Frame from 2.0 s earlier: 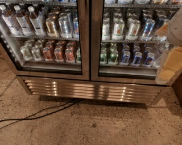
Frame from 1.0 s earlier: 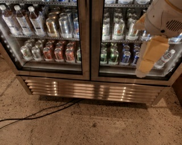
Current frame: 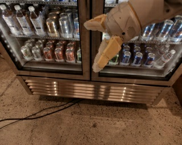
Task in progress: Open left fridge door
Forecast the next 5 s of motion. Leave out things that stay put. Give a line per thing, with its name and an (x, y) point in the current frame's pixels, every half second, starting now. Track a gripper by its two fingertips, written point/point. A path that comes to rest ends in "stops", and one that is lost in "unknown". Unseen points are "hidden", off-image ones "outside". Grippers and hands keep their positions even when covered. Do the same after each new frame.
robot gripper: (85, 25)/(95, 71) (83, 26)/(95, 72) (70, 28)/(86, 73) (57, 30)/(74, 76) (55, 30)/(66, 81) (56, 30)/(59, 85) (60, 32)/(50, 90) (62, 31)/(49, 90) (62, 33)/(48, 89) (62, 34)/(47, 87) (62, 35)/(47, 87)

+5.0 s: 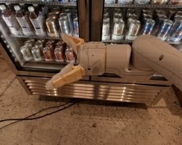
steel-framed glass fridge door: (46, 38) (46, 40) (46, 41) (46, 42) (40, 46) (35, 52) (39, 53) (45, 52) (44, 51) (44, 50) (42, 50)
robot gripper: (62, 35)/(47, 87) (64, 29)/(48, 77) (63, 24)/(46, 69) (64, 21)/(45, 62) (66, 23)/(47, 61) (66, 22)/(48, 61) (68, 22)/(49, 60) (70, 23)/(50, 56) (68, 24)/(52, 48) (66, 24)/(55, 39) (54, 29)/(53, 35)

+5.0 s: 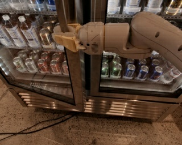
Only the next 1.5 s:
steel-framed glass fridge door: (42, 50) (40, 49) (38, 48) (28, 58)
robot gripper: (54, 29)/(53, 35) (54, 30)/(53, 35) (52, 33)/(52, 36) (52, 34)/(52, 36)

